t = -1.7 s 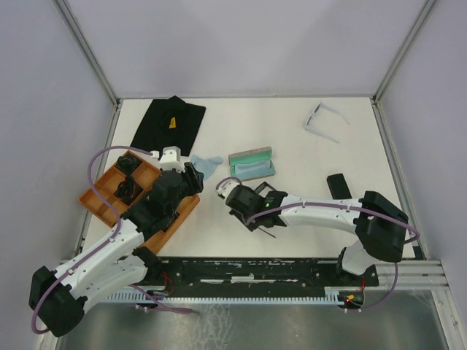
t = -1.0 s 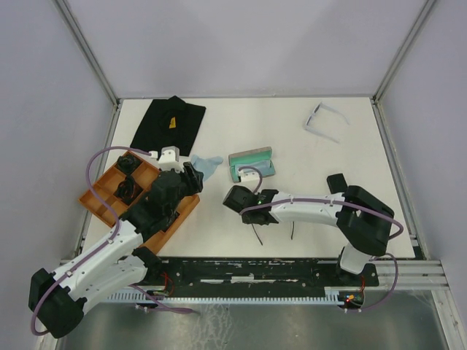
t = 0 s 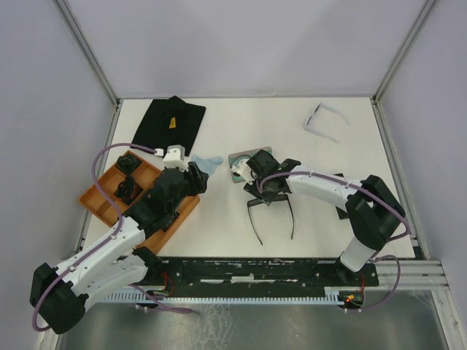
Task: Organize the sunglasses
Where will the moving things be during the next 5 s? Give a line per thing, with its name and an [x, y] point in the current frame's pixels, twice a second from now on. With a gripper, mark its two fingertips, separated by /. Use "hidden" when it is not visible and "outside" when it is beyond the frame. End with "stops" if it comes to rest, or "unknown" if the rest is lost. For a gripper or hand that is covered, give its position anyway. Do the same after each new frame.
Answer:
black sunglasses: [271, 214] [271, 214] [271, 214] [268, 214] [262, 214] [261, 211] [263, 208] [263, 203] [263, 201] [265, 206] [266, 211]
robot's left gripper: [194, 176]/[207, 174] [194, 175]/[207, 174] [194, 175]/[207, 174] [194, 175]/[207, 174] [194, 175]/[207, 174] [195, 175]/[207, 174] [201, 180]/[214, 180] [216, 181]/[227, 181] [228, 185]/[240, 187] [236, 186]/[247, 189] [228, 172]/[240, 173]
robot's right gripper: [263, 201]/[268, 193] [264, 199]/[267, 191] [266, 201]/[269, 194] [266, 200]/[268, 196] [265, 200]/[266, 199] [270, 200]/[270, 200] [276, 201]/[276, 201] [276, 194]/[276, 194] [275, 192]/[275, 192] [274, 193]/[274, 193] [279, 202]/[279, 202]

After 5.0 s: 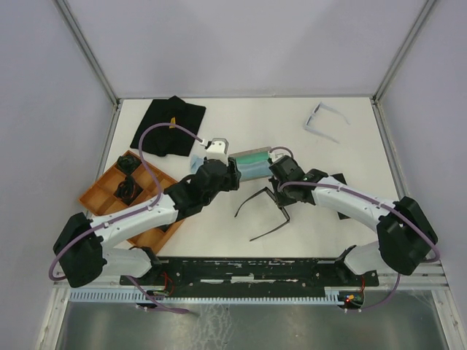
black sunglasses: [266, 211] [266, 212] [266, 213] [266, 213] [266, 213] [266, 212] [266, 207] [267, 201] [268, 201] [269, 198] [266, 192]
robot's left gripper: [228, 172]/[240, 173] [224, 176]/[236, 177] [223, 177]/[235, 178] [223, 177]/[235, 178] [223, 176]/[235, 177] [223, 176]/[235, 177] [222, 178]/[234, 179] [231, 177]/[243, 178] [240, 180]/[251, 182] [248, 185]/[259, 188] [253, 186]/[264, 190]
robot's right gripper: [279, 202]/[279, 202] [278, 207]/[279, 207] [278, 209]/[281, 208] [276, 209]/[281, 207] [277, 208]/[280, 207] [279, 208]/[279, 208] [278, 201]/[278, 201] [279, 192]/[279, 192] [280, 194]/[280, 194] [278, 190]/[278, 190] [272, 185]/[272, 185]

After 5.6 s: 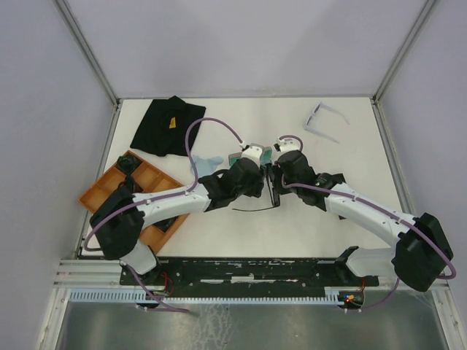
black sunglasses: [266, 190] [282, 168] [281, 163] [279, 170] [280, 178] [286, 181] [293, 189] [292, 193] stops
robot's left gripper: [252, 181]/[263, 185] [237, 183]/[248, 186] [239, 185]/[250, 189] [249, 174]/[260, 179] [258, 169]/[269, 174] [248, 159]/[260, 165] [246, 142]/[259, 155] [247, 148]/[256, 160] [248, 152]/[253, 158] [250, 154]/[252, 157] [237, 158]/[240, 160]
robot's right gripper: [274, 183]/[274, 183] [294, 160]/[294, 160] [290, 159]/[290, 159] [282, 169]/[282, 169] [278, 177]/[278, 177] [290, 179]/[290, 179] [296, 188]/[296, 188] [295, 192]/[295, 192] [294, 193]/[294, 193] [294, 194]/[294, 194] [291, 191]/[291, 191]

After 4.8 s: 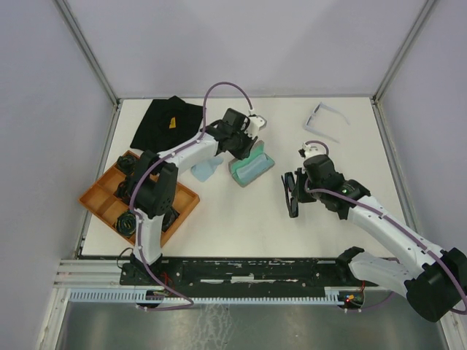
black sunglasses: [290, 195] [286, 190] [278, 192] [270, 192] [263, 188] [258, 186] [254, 187] [251, 189] stops
grey glasses case with green lining: [251, 165] [242, 173] [245, 183] [248, 191] stops
robot's left gripper: [246, 154]/[248, 156] [233, 164]/[236, 165] [233, 179]/[236, 179] [234, 180]/[245, 181] [235, 178]/[246, 179] [236, 182]/[243, 182] stops
robot's right gripper: [293, 193]/[293, 193] [289, 189]/[289, 189] [281, 188]/[281, 188] [273, 191]/[273, 191] [267, 185]/[267, 185] [258, 185]/[258, 185] [255, 188]/[255, 188] [252, 189]/[252, 189] [249, 189]/[249, 189] [249, 187]/[253, 188] [258, 183]/[264, 184]

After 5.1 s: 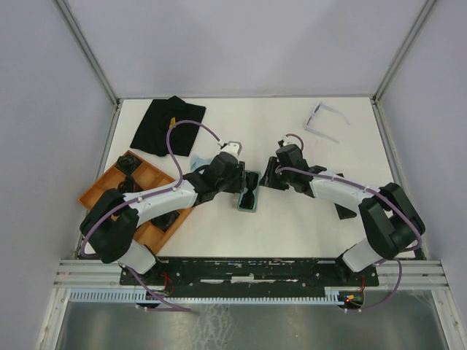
robot's left gripper: [236, 182]/[245, 183] [232, 175]/[240, 176] [234, 178]/[239, 178] [239, 179]/[241, 179] [242, 179]/[244, 179] [249, 182]/[251, 183] [241, 181]/[244, 181] [208, 165]/[222, 164] [200, 171]/[215, 170] stops
robot's right gripper: [260, 183]/[266, 184] [266, 192]/[267, 193] [265, 194]/[265, 194] [262, 193]/[262, 193] [259, 191]/[259, 191] [259, 190]/[260, 190] [268, 185]/[277, 187] [253, 178]/[274, 182] [241, 184]/[263, 187] [239, 186]/[260, 189] [241, 186]/[259, 188]

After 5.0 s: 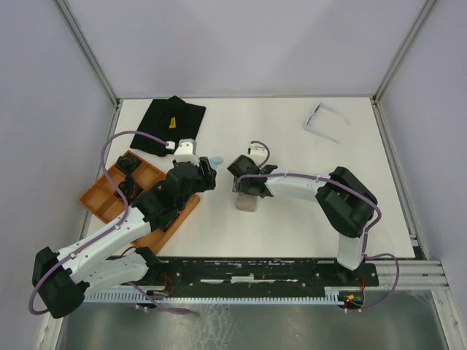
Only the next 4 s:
grey glasses case with green lining: [248, 190] [268, 184] [257, 165] [250, 157] stops
flat black glasses case: hidden [341, 196] hidden [341, 196] [341, 196] [341, 196] [341, 197] [336, 201] [312, 208]
robot's left gripper: [200, 172]/[215, 171] [206, 174]/[220, 175] [204, 183]/[218, 182] [202, 184]/[216, 184] [199, 186]/[214, 185] [199, 184]/[216, 184] [201, 186]/[220, 186] [204, 187]/[223, 187] [207, 188]/[227, 188]
robot's right gripper: [240, 186]/[259, 188] [264, 182]/[281, 182] [250, 162]/[267, 161] [240, 154]/[256, 154] [240, 151]/[260, 151] [302, 144]/[325, 151] [338, 174]/[357, 189] [327, 177]/[343, 192] [299, 184]/[315, 199]

